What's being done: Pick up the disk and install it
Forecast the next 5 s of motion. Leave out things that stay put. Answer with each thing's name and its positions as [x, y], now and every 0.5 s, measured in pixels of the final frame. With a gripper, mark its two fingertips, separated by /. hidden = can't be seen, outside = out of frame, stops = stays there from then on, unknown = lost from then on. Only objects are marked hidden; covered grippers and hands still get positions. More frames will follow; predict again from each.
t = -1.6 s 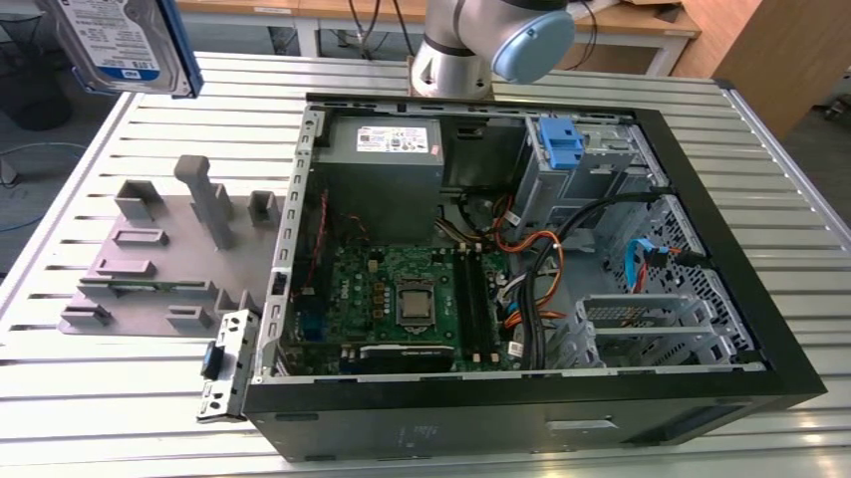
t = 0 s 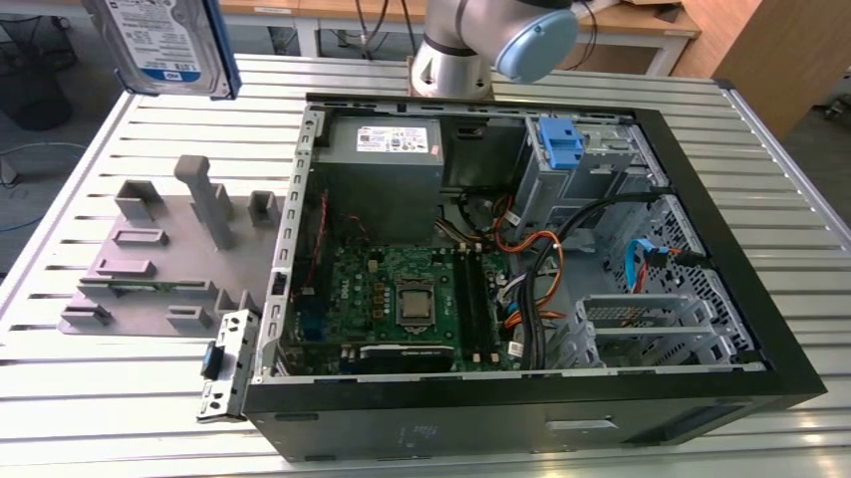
hard disk in blue caddy: [158, 24] [178, 24] [198, 25] [214, 25] [225, 25] [225, 25] [228, 25] [235, 25] [244, 25] [255, 26] [266, 27]

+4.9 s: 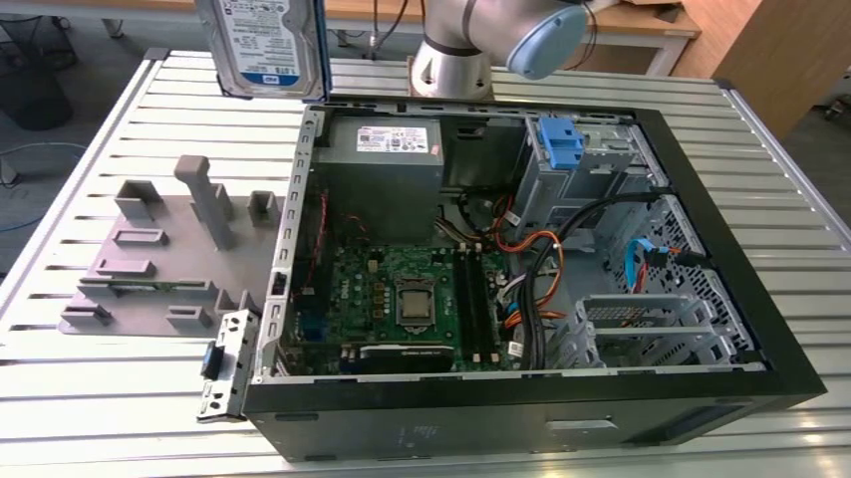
hard disk in blue caddy: [263, 27] [276, 27] [289, 27] [301, 27] [312, 28] [322, 28] [331, 28] [339, 28] [348, 28] [356, 28] [364, 29]

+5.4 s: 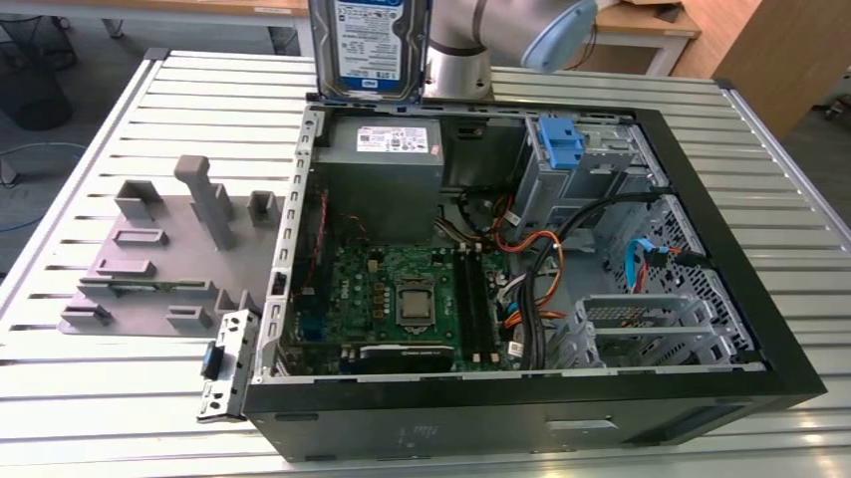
hard disk in blue caddy: [371, 29] [380, 29] [388, 29] [397, 29] [405, 29] [411, 30] [413, 30] [414, 33] [414, 36] [414, 40] [415, 44]

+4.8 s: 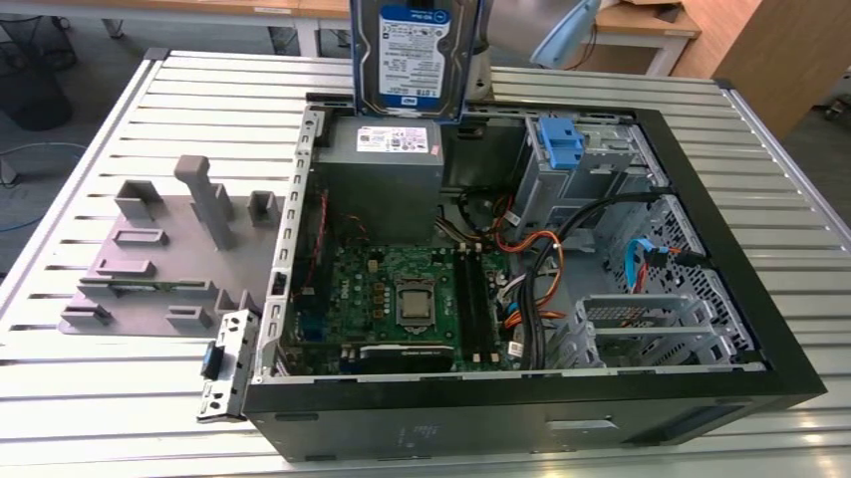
hard disk in blue caddy: [415, 42] [415, 47] [415, 53] [416, 58] [417, 65] [418, 71] [418, 77] [423, 77] [429, 78] [435, 78] [448, 79]
robot gripper: [420, 8]/[419, 0] [420, 13]/[419, 4] [421, 18]/[419, 8] [422, 24]/[420, 13] [422, 31]/[421, 20] [423, 37]/[422, 26] [424, 44]/[423, 32] [430, 45]/[429, 33] [437, 46]/[434, 34] [443, 46]/[440, 35] [458, 47]/[455, 35]

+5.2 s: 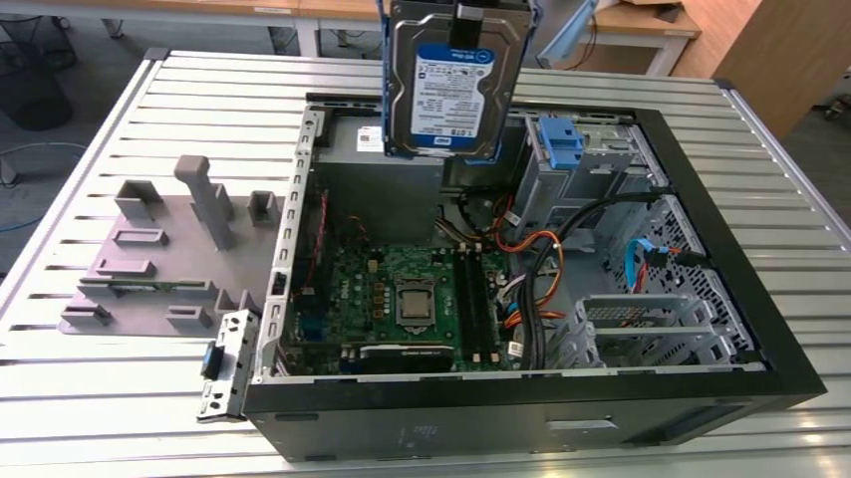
robot gripper: [464, 48]/[461, 36] [471, 49]/[468, 37] [475, 49]/[472, 37] [475, 50]/[472, 38] [475, 52]/[473, 40] [476, 54]/[473, 42] stops

